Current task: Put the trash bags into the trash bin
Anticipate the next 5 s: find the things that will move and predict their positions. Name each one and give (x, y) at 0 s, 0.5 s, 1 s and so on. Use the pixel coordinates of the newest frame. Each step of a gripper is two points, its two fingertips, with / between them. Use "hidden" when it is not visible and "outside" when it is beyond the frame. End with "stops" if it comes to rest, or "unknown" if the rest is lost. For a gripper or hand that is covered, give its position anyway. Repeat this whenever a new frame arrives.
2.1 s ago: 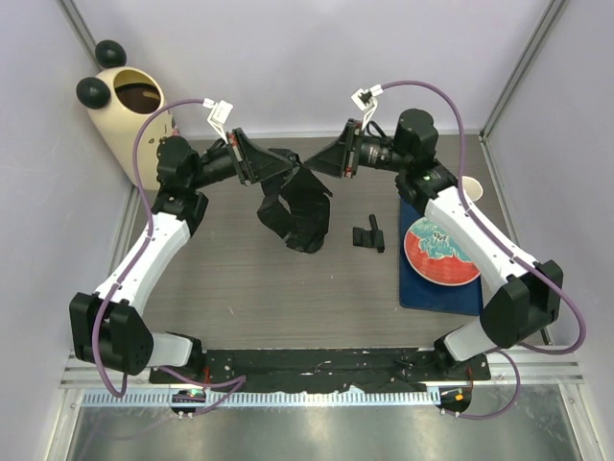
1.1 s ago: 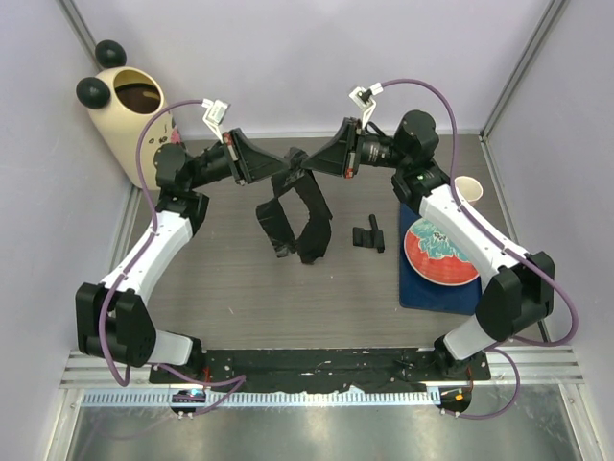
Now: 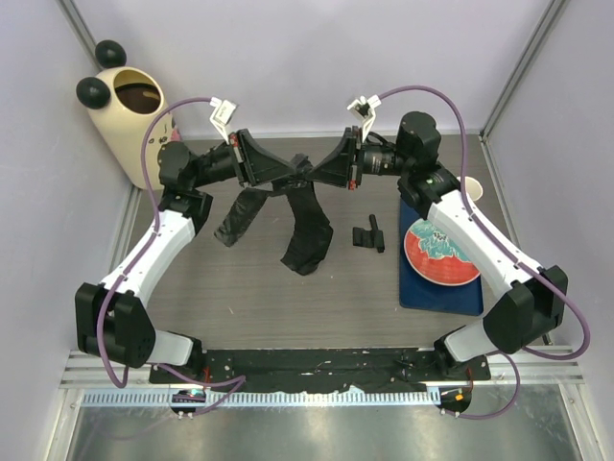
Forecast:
black plastic trash bag: (288, 215) (297, 223) (296, 223) (296, 216) (290, 214) (289, 213) (294, 217) (308, 226) (320, 232) (317, 229) (314, 227)
robot's left gripper: (295, 167)/(295, 167) (299, 172)/(300, 175) (303, 180)/(303, 180) (286, 168)/(286, 168) (282, 163)/(282, 163) (283, 159)/(283, 159) (282, 157)/(282, 157) (277, 154)/(277, 154) (273, 160)/(283, 170) (284, 199)/(299, 220) (293, 197)/(302, 207)
robot's right gripper: (307, 175)/(307, 175) (311, 177)/(311, 177) (307, 186)/(307, 186) (320, 191)/(320, 191) (320, 195)/(326, 181) (307, 202)/(315, 192) (304, 189)/(311, 183) (317, 188)/(318, 187) (335, 192)/(335, 192) (326, 187)/(326, 187) (322, 187)/(322, 187)

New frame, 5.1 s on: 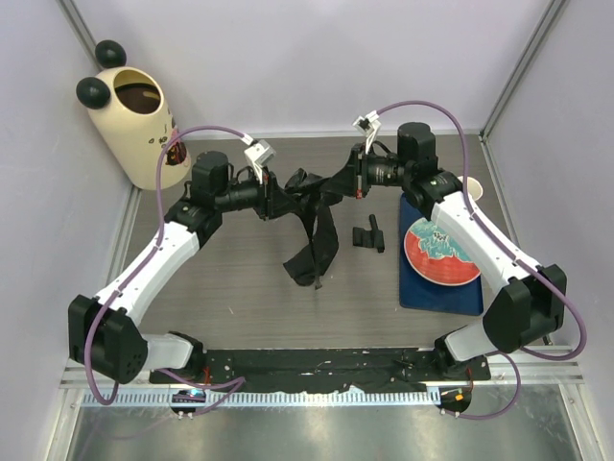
black plastic trash bag: (314, 227) (311, 224) (307, 219) (311, 214) (313, 208) (307, 216) (320, 204) (335, 196) (333, 200) (328, 208) (325, 210)
robot's left gripper: (297, 201)/(301, 204) (290, 205)/(290, 205) (288, 198)/(288, 198) (291, 190)/(291, 190) (291, 195)/(291, 195) (294, 198)/(294, 198) (291, 198)/(291, 198) (273, 221)/(274, 223) (271, 178)/(282, 200) (305, 194)/(309, 200) (273, 178)/(275, 177)
robot's right gripper: (322, 187)/(322, 187) (328, 189)/(328, 189) (343, 194)/(351, 191) (313, 203)/(322, 203) (309, 181)/(310, 184) (300, 200)/(309, 194) (308, 187)/(308, 187) (337, 173)/(337, 173) (327, 194)/(327, 194) (323, 200)/(323, 200) (326, 203)/(326, 203)

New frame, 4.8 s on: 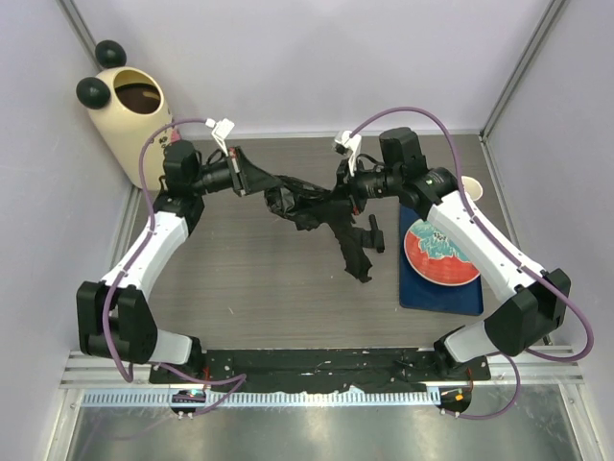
black plastic trash bag: (324, 213) (327, 203) (326, 198) (324, 200) (324, 199) (321, 194) (314, 188) (323, 196) (313, 194) (312, 198) (311, 213)
robot's left gripper: (279, 178)/(279, 178) (252, 172)/(259, 171) (272, 189)/(279, 189) (277, 185)/(281, 183) (279, 178)/(282, 175) (285, 169)/(286, 168) (283, 185)/(283, 185) (268, 206)/(268, 206) (257, 212)/(257, 212) (250, 217)/(250, 217) (244, 210)/(256, 227)
robot's right gripper: (324, 204)/(324, 204) (332, 190)/(332, 190) (327, 185)/(327, 185) (321, 191)/(321, 191) (319, 190)/(319, 190) (319, 186)/(319, 186) (337, 174)/(337, 174) (363, 169)/(364, 168) (376, 171)/(380, 168) (380, 174)/(380, 174) (350, 172)/(350, 172)

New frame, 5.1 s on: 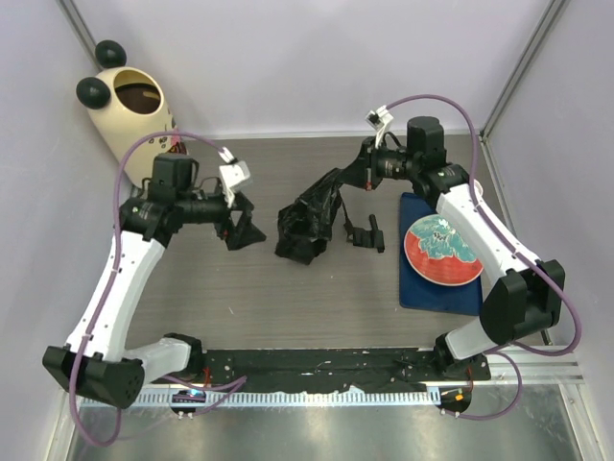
black plastic trash bag: (311, 220) (305, 219) (304, 230) (296, 235) (291, 233) (287, 233) (284, 232) (286, 234) (284, 232) stops
robot's left gripper: (255, 208)/(267, 236) (285, 228)/(295, 257) (300, 222)/(300, 222) (294, 213)/(294, 213) (294, 198)/(294, 198) (292, 199)/(292, 199) (283, 205)/(284, 205) (284, 207)/(285, 207) (251, 219)/(255, 221) (254, 212)/(271, 216) (256, 208)/(272, 206)
robot's right gripper: (338, 177)/(338, 177) (326, 176)/(326, 176) (317, 170)/(317, 170) (327, 166)/(346, 162) (315, 234)/(337, 233) (308, 236)/(328, 239) (300, 235)/(321, 241) (298, 238)/(317, 243) (314, 234)/(314, 234) (304, 210)/(304, 210) (303, 209)/(303, 209)

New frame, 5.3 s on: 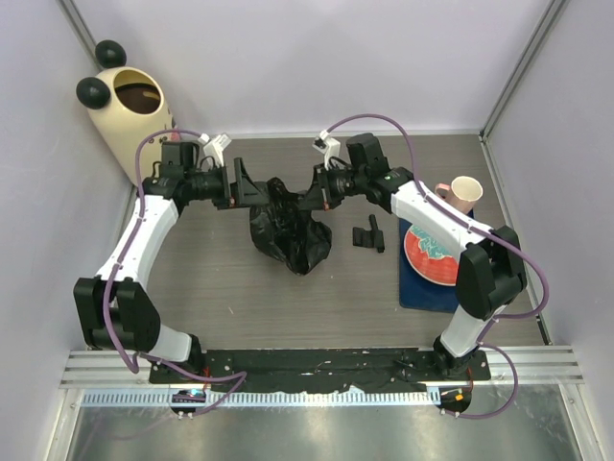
black plastic trash bag: (289, 229) (286, 228) (289, 185) (293, 134) (296, 140) (303, 175) (299, 126) (292, 125) (286, 119) (291, 112) (280, 157)
robot's left gripper: (251, 203)/(268, 199) (235, 205)/(259, 203) (250, 204)/(250, 204) (245, 100)/(245, 100) (271, 164)/(271, 164) (270, 112)/(270, 112) (256, 71)/(256, 71) (291, 206)/(291, 206) outside (284, 255)/(285, 255) (256, 44)/(256, 45)
robot's right gripper: (300, 208)/(300, 208) (297, 204)/(297, 204) (306, 189)/(306, 189) (325, 114)/(325, 114) (336, 159)/(336, 159) (340, 125)/(340, 125) (325, 84)/(325, 84) (328, 207)/(328, 207) (380, 1)/(380, 1) (342, 263)/(342, 263) (358, 54)/(358, 54)

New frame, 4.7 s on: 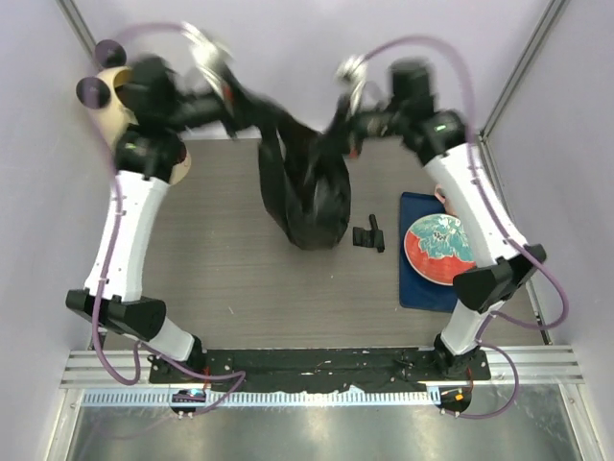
black plastic trash bag: (303, 180) (258, 135) (282, 156) (318, 160) (354, 165) (358, 168) (358, 166) (359, 164) (357, 163) (360, 165) (361, 168)
robot's left gripper: (280, 112)/(280, 112) (287, 90)/(287, 90) (313, 38)/(313, 38) (335, 113)/(335, 116) (344, 138)/(342, 142) (344, 143)/(344, 143) (351, 133)/(351, 133) (357, 132)/(357, 132) (346, 135)/(352, 131) (220, 109)/(257, 119) (142, 71)/(168, 92)
robot's right gripper: (312, 151)/(312, 151) (327, 97)/(327, 97) (372, 41)/(372, 41) (341, 113)/(341, 113) (336, 130)/(336, 130) (343, 150)/(350, 149) (334, 163)/(347, 153) (324, 162)/(339, 147) (336, 150)/(336, 150) (353, 147)/(353, 147) (352, 153)/(352, 153)

